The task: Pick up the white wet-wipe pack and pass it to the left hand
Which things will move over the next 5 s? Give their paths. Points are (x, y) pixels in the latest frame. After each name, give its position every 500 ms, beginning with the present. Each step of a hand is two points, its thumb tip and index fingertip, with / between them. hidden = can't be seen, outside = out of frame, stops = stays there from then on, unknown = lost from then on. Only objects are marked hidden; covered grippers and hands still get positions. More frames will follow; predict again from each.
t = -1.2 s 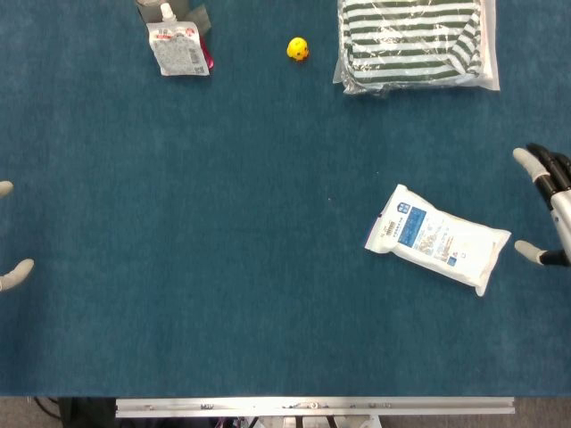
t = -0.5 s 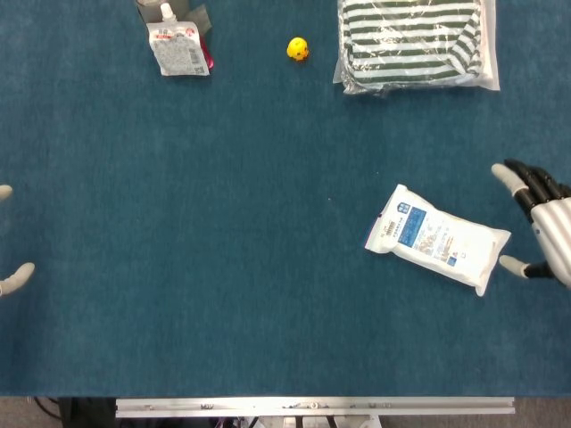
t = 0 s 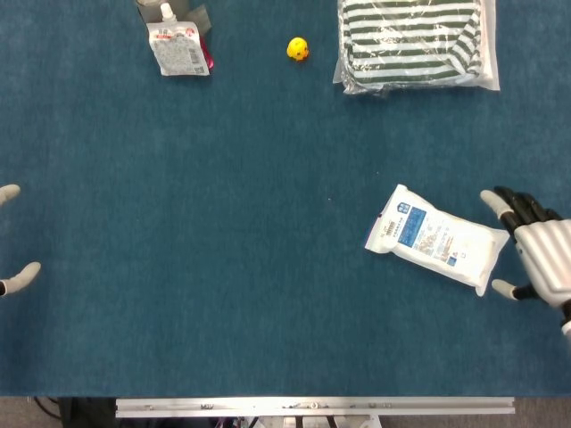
white wet-wipe pack: (437, 239) (437, 239) (437, 239) (437, 239) (436, 236) (433, 230) (427, 219) (416, 200) (381, 180) (346, 167) (326, 164)
left hand: (38, 265)/(18, 189) (36, 267)/(16, 191) (34, 267)/(15, 192) (34, 270)/(15, 195) (33, 272)/(13, 197) (32, 274)/(13, 198) (35, 273)/(15, 198) (39, 270)/(20, 195) (73, 252)/(59, 174) (137, 232)/(133, 157) (189, 206)/(190, 144)
right hand: (494, 283)/(483, 193) (477, 293)/(466, 206) (476, 296)/(468, 209) (472, 296)/(470, 211) (457, 290)/(462, 207) (450, 287)/(457, 208) (446, 276)/(450, 204) (444, 256)/(443, 185) (422, 229)/(407, 160) (395, 212)/(370, 144) (377, 207)/(349, 140)

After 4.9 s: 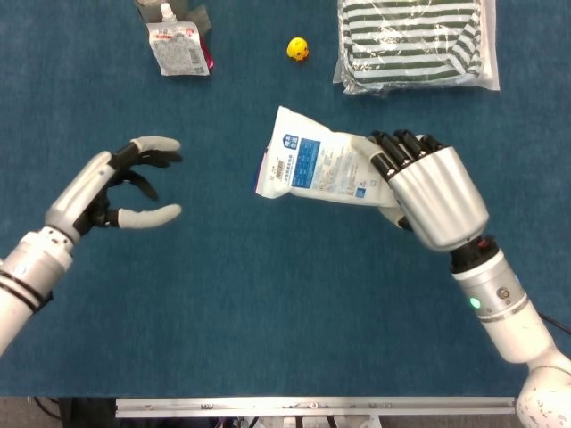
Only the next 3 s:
white wet-wipe pack: (328, 164) (321, 164) (318, 165) (313, 173) (307, 183) (305, 174) (301, 169)
left hand: (179, 209)/(178, 145) (231, 205)/(236, 145) (271, 214)/(276, 150) (283, 215)/(280, 153) (289, 211)/(272, 152) (285, 191)/(260, 142) (273, 178)/(244, 138)
right hand: (379, 207)/(352, 140) (371, 207)/(343, 140) (367, 207)/(339, 141) (362, 212)/(333, 147) (356, 219)/(324, 156) (352, 218)/(324, 155) (349, 217)/(318, 145)

